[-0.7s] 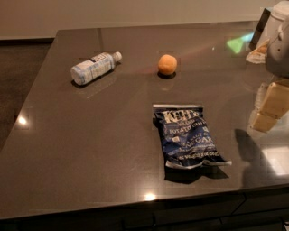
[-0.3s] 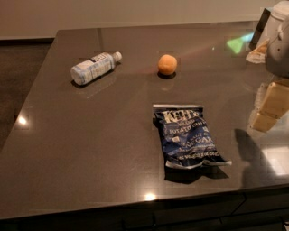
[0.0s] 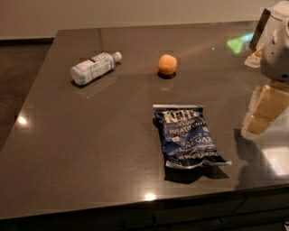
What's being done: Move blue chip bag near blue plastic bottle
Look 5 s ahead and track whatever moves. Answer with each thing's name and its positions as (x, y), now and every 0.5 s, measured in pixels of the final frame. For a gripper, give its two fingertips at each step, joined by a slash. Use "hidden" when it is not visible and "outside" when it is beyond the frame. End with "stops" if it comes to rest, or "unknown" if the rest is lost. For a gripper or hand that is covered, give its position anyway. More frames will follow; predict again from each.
blue chip bag: (186, 137) (186, 137) (186, 137) (186, 137) (186, 137) (184, 132) (180, 125) (172, 120) (156, 110) (138, 98) (123, 87)
robot gripper: (246, 136)/(246, 64) (233, 148)/(241, 81) (221, 160)/(233, 96) (209, 173)/(223, 111) (203, 174)/(218, 118) (201, 164)/(212, 127) (200, 148)/(205, 133) (195, 134)/(197, 129) (178, 119)/(180, 115) (158, 103)/(160, 99) (140, 91)/(142, 87)

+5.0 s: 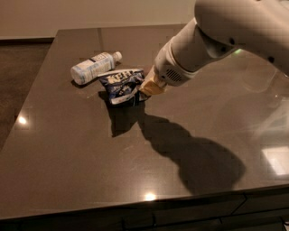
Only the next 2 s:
blue chip bag: (123, 87) (115, 85) (111, 86) (110, 88) (112, 90)
robot gripper: (140, 91)/(142, 87) (132, 88)/(133, 84) (127, 87)/(128, 83) (123, 92)/(129, 80) (120, 108)/(136, 69)

